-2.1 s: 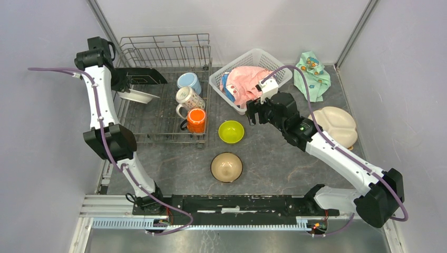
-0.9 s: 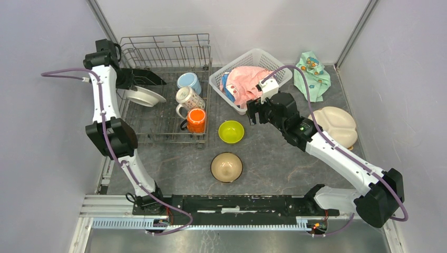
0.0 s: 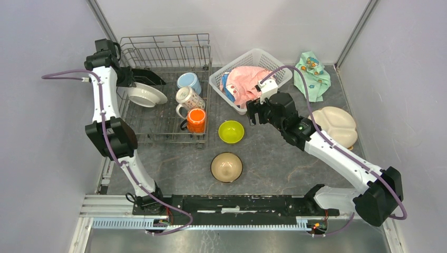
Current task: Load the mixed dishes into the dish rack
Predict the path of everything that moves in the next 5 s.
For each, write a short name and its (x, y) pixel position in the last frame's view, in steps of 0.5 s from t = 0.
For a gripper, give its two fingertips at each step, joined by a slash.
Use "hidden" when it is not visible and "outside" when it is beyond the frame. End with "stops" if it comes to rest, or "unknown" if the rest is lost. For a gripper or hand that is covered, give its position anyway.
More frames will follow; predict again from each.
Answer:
white deep plate: (146, 94) (142, 93) (138, 92) (137, 90) (141, 90) (143, 89) (145, 87) stops
left gripper: (131, 82)/(129, 87) (127, 83)/(126, 87) (124, 84)/(122, 88) (122, 84)/(121, 88) (126, 83)/(125, 87) (127, 81)/(126, 85) (128, 77)/(127, 81) (128, 70)/(125, 78) (127, 60)/(120, 76) (146, 64)/(134, 81) (165, 71)/(153, 84)

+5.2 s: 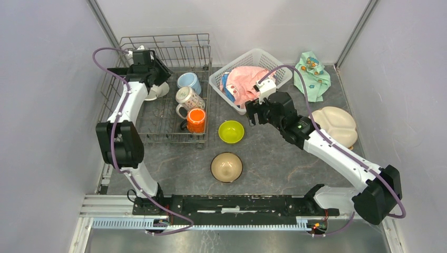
left gripper: (172, 73)/(159, 85) (167, 71)/(154, 84) (162, 65)/(149, 78) (127, 52)/(116, 67) (123, 56)/(110, 73) (159, 72)/(142, 84) (170, 88)/(152, 98) (174, 104)/(156, 112) (181, 103)/(164, 112) (190, 95)/(176, 106) (206, 96)/(191, 107)
right gripper: (250, 124)/(261, 123) (250, 124)/(261, 123) (250, 124)/(261, 123) (252, 124)/(264, 123) (248, 127)/(259, 126) (266, 109)/(276, 110) (280, 108)/(290, 111) (292, 112)/(301, 116) (297, 117)/(306, 120) (299, 125)/(308, 127) (303, 134)/(312, 136)

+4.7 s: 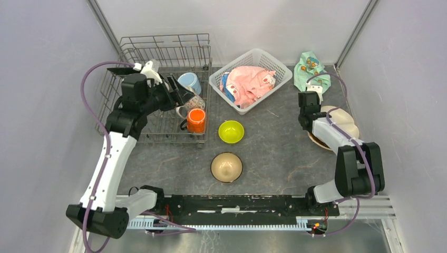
cream divided plate: (335, 127) (330, 130) (328, 132) (328, 133) (328, 133) (328, 134) (325, 134) (317, 133) stops
left gripper: (194, 95)/(180, 106) (214, 97)/(199, 107) (261, 105)/(248, 113) (298, 114)/(285, 120) (308, 118)/(296, 125) (308, 122)/(302, 126) (302, 125)/(298, 128) (302, 114)/(295, 116) (301, 105)/(290, 110) (300, 110)/(288, 115) (301, 124)/(292, 127)
right gripper: (302, 128)/(312, 130) (304, 138)/(313, 140) (304, 144)/(313, 145) (304, 147)/(314, 148) (304, 147)/(314, 148) (303, 146)/(313, 147) (296, 137)/(308, 142) (301, 132)/(313, 137) (302, 132)/(314, 137) stops

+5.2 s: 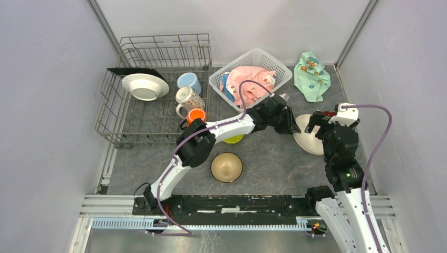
cream divided plate: (316, 134) (312, 133) (301, 127) (261, 103) (204, 90) (172, 98) (158, 108) (152, 113) stops
left gripper: (301, 131)/(294, 133) (296, 125)/(291, 128) (285, 117)/(280, 120) (245, 96)/(241, 100) (190, 92)/(187, 97) (163, 99)/(158, 106) (154, 105)/(146, 115) (155, 111)/(144, 121) (163, 117)/(150, 124) (157, 117)/(143, 125) (125, 106)/(114, 121)
right gripper: (306, 131)/(317, 137) (306, 129)/(318, 134) (306, 127)/(318, 132) (299, 128)/(310, 133) (293, 132)/(306, 135) (289, 134)/(302, 137) (285, 135)/(299, 138) (277, 135)/(291, 138) (267, 134)/(280, 136) (255, 131)/(269, 133) (238, 124)/(252, 126)

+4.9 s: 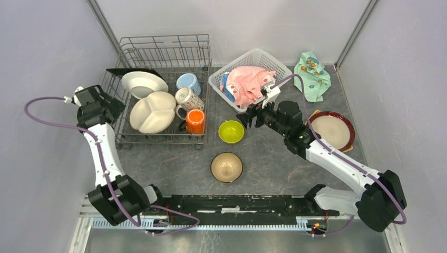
cream divided plate: (153, 113) (153, 113) (153, 113) (155, 112) (159, 109) (166, 103) (175, 92) (168, 92) (163, 94) (139, 99) (128, 95)
left gripper: (125, 106)/(114, 120) (128, 110)/(119, 129) (131, 110)/(122, 129) (133, 109)/(125, 127) (136, 97)/(126, 117) (141, 88)/(130, 109) (150, 91)/(138, 110) (159, 93)/(147, 112) (155, 99)/(147, 111) (130, 104)/(126, 110) (120, 94)/(116, 99)
right gripper: (242, 126)/(256, 127) (201, 108)/(219, 117) (166, 113)/(179, 126) (166, 111)/(174, 118) (173, 108)/(179, 113) (182, 104)/(187, 107) (192, 96)/(197, 100) (187, 96)/(194, 102) (192, 99)/(209, 111) (220, 131)/(236, 141) (231, 140)/(245, 151)

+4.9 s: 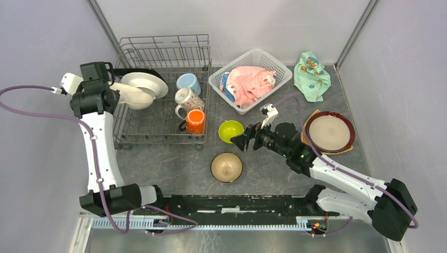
cream divided plate: (128, 95) (130, 99) (130, 98) (131, 98) (131, 97) (129, 95) (123, 97) (124, 105) (125, 103) stops
left gripper: (119, 94)/(116, 99) (122, 94)/(120, 99) (123, 92)/(121, 97) (125, 91)/(122, 96) (127, 89)/(124, 94) (127, 87)/(124, 93) (123, 89)/(120, 95) (124, 96)/(121, 101) (126, 94)/(123, 100) (129, 93)/(126, 98) (131, 92)/(129, 97)
right gripper: (231, 140)/(244, 151) (233, 138)/(245, 149) (235, 137)/(246, 149) (236, 135)/(247, 148) (237, 134)/(248, 148) (238, 134)/(248, 148) (238, 134)/(249, 148) stops

